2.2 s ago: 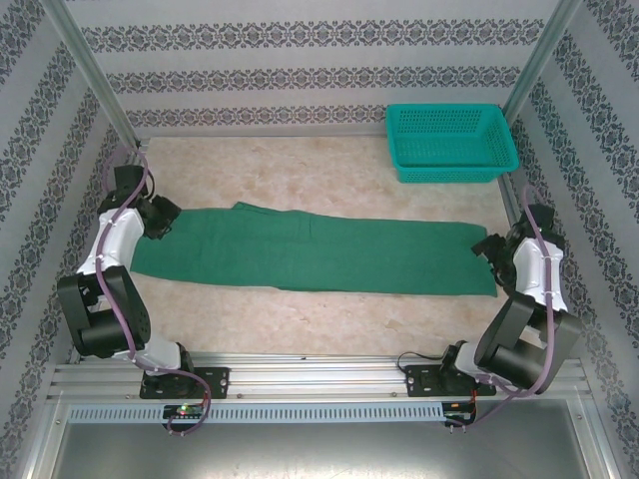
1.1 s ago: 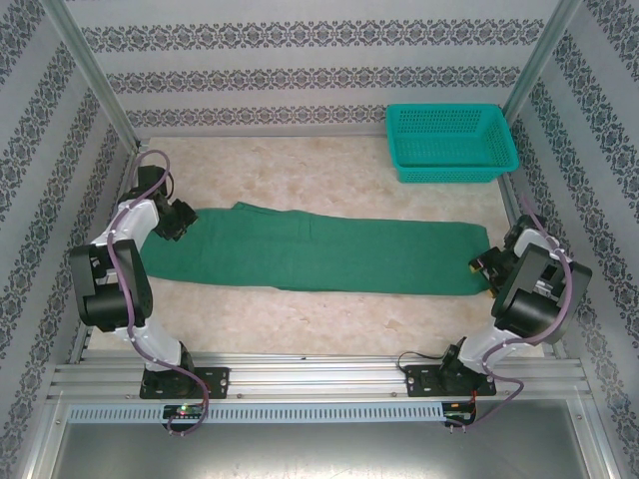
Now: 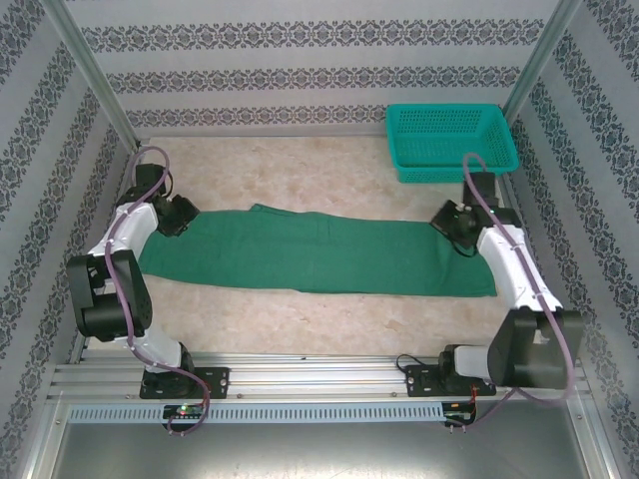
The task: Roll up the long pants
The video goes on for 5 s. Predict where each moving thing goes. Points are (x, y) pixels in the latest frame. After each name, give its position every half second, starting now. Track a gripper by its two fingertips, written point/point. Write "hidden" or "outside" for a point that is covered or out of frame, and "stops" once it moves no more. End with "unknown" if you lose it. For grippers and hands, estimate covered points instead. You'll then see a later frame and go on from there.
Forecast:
robot's left gripper: (187, 223)/(194, 215) (190, 234)/(197, 226) (199, 227)/(206, 219) (206, 228)/(214, 222) (210, 225)/(216, 219) (198, 230)/(207, 222) (129, 270)/(136, 253) (131, 262)/(136, 250) (147, 269)/(148, 269) (116, 262)/(121, 250) (115, 245)/(124, 226)
robot's right gripper: (444, 226)/(445, 227) (479, 250)/(480, 251) (481, 263)/(498, 289) (472, 275)/(493, 305) (476, 282)/(495, 310) (475, 276)/(496, 301) (475, 275)/(497, 301) (475, 275)/(497, 300) (475, 273)/(497, 299) (483, 257)/(506, 284) (481, 257)/(503, 283)

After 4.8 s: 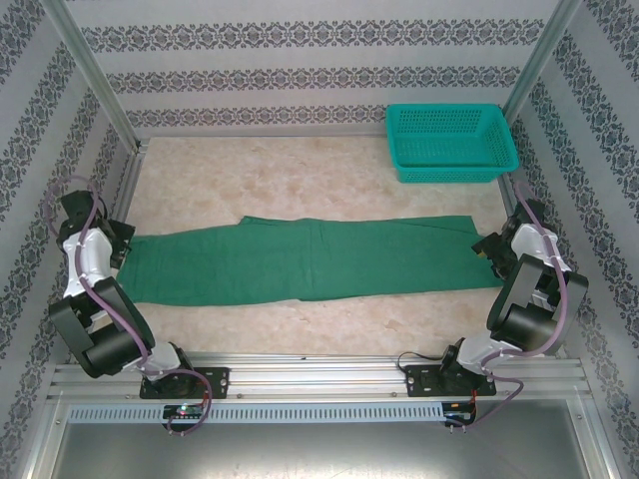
green long pants: (308, 260) (308, 260) (306, 257) (304, 253) (303, 249) (303, 250) (304, 252) (301, 259) (296, 255) stops
robot's left gripper: (118, 256)/(126, 236) (134, 253)/(142, 236) (134, 231)/(134, 230) (121, 194)/(121, 193) (119, 214)/(129, 197) (135, 242)/(145, 228) (141, 250)/(141, 250) (128, 265)/(128, 264) (121, 244)/(131, 229) (137, 240)/(147, 227) (144, 237)/(153, 226)
robot's right gripper: (482, 257)/(505, 284) (478, 256)/(500, 283) (470, 257)/(492, 282) (470, 257)/(491, 282) (470, 256)/(492, 281) (473, 249)/(495, 275) (470, 250)/(493, 275) (473, 249)/(496, 275) (479, 250)/(501, 278) (465, 259)/(478, 274) (465, 245)/(476, 256)

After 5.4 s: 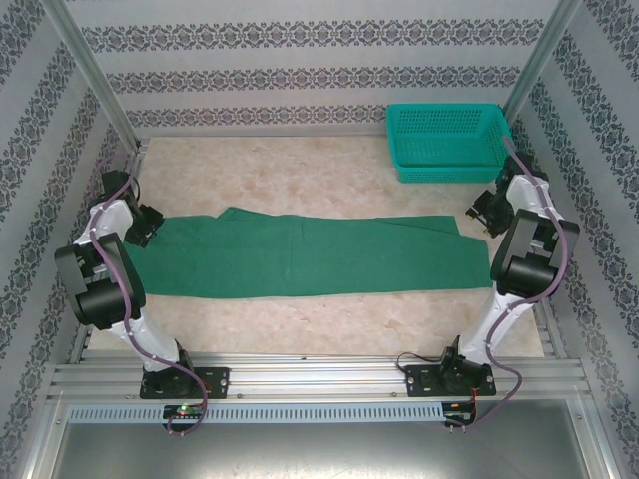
green long pants: (296, 255) (296, 255) (296, 255) (297, 254) (297, 254) (297, 254) (297, 254) (297, 254) (297, 253) (310, 253) (301, 253)
robot's left gripper: (149, 237)/(157, 226) (154, 243)/(163, 232) (156, 242)/(164, 232) (156, 242)/(164, 232) (160, 241)/(167, 231) (166, 240)/(173, 231) (166, 239)/(174, 230) (167, 239)/(175, 230) (168, 238)/(176, 229) (182, 233)/(190, 225) (166, 230)/(177, 219)
robot's right gripper: (474, 219)/(486, 231) (473, 237)/(486, 247) (477, 229)/(478, 230) (478, 203)/(479, 203) (466, 230)/(489, 244) (460, 258)/(483, 272) (472, 259)/(473, 259) (456, 255)/(486, 276) (449, 263)/(468, 276) (483, 276)/(484, 277) (476, 245)/(477, 246)

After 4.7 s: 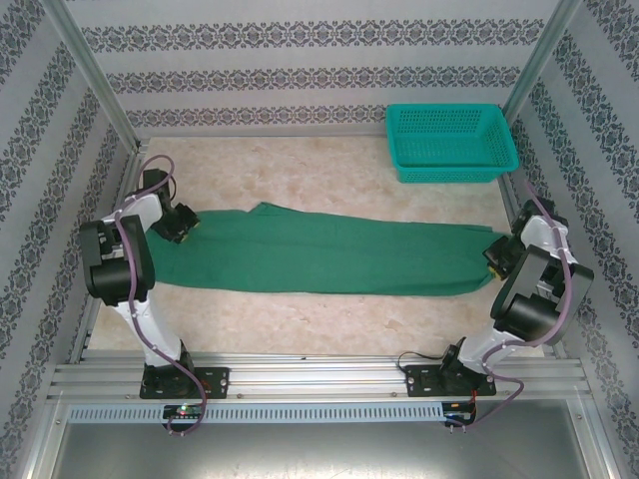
green long pants: (318, 253) (289, 253) (262, 253) (249, 253) (249, 253) (249, 253) (249, 253) (249, 253) (248, 253) (238, 253) (227, 252)
robot's left gripper: (185, 235)/(193, 226) (150, 233)/(160, 219) (125, 259)/(131, 242) (140, 260)/(146, 244) (198, 217)/(206, 210) (250, 229)/(251, 229) (185, 243)/(185, 243) (202, 257)/(217, 249) (207, 256)/(208, 256) (153, 240)/(153, 240) (123, 250)/(123, 250)
robot's right gripper: (496, 273)/(497, 274) (411, 222)/(413, 223) (233, 225)/(235, 225) (217, 259)/(250, 257) (301, 219)/(332, 228) (313, 222)/(340, 232) (319, 225)/(345, 236) (323, 227)/(350, 238) (324, 228)/(351, 239) (327, 224)/(354, 236) (323, 230)/(350, 241)

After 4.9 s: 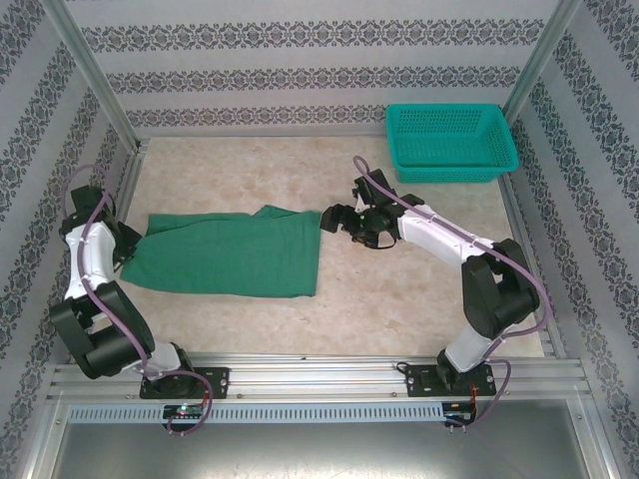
green long pants: (229, 253) (227, 253) (228, 253) (263, 249) (306, 246) (313, 246) (313, 246) (315, 245) (319, 244) stops
robot's left gripper: (126, 254)/(126, 254) (125, 245)/(136, 233) (160, 248)/(172, 238) (206, 222)/(213, 219) (301, 186)/(310, 186) (246, 146)/(246, 146) (286, 284)/(305, 305) (288, 308)/(300, 337) (300, 309)/(300, 310) (328, 305)/(328, 305) (326, 293)/(327, 293)
robot's right gripper: (326, 227)/(353, 239) (302, 238)/(329, 246) (298, 226)/(322, 233) (338, 252)/(339, 253) (342, 309)/(362, 310) (366, 271)/(395, 284) (375, 256)/(402, 266) (369, 258)/(397, 268) (378, 262)/(405, 272) (390, 261)/(414, 272) (385, 265)/(391, 268)

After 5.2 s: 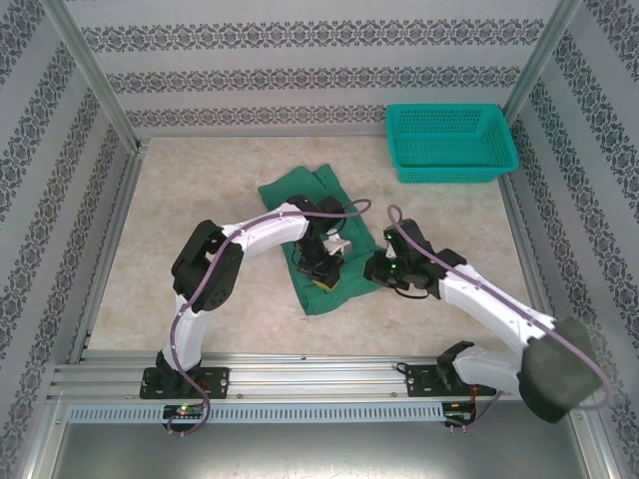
green long pants: (323, 238) (321, 238) (321, 238) (326, 235) (330, 237) (334, 238) (334, 237) (337, 225) (331, 246) (330, 261) (323, 261)
robot's left gripper: (329, 288)/(331, 289) (308, 281)/(318, 287) (323, 301)/(323, 301) (318, 300)/(328, 315) (317, 292)/(324, 313) (341, 298)/(348, 322) (342, 291)/(349, 314) (355, 282)/(355, 283) (338, 306)/(339, 307) (336, 292)/(338, 292) (320, 293)/(321, 292)
robot's right gripper: (367, 272)/(371, 274) (354, 277)/(355, 277) (352, 275)/(352, 275) (358, 279)/(358, 279) (369, 285)/(370, 285) (372, 286)/(373, 286) (374, 286)/(374, 286) (386, 260)/(387, 260) (397, 243)/(412, 251) (399, 252)/(413, 261) (377, 262)/(378, 262)

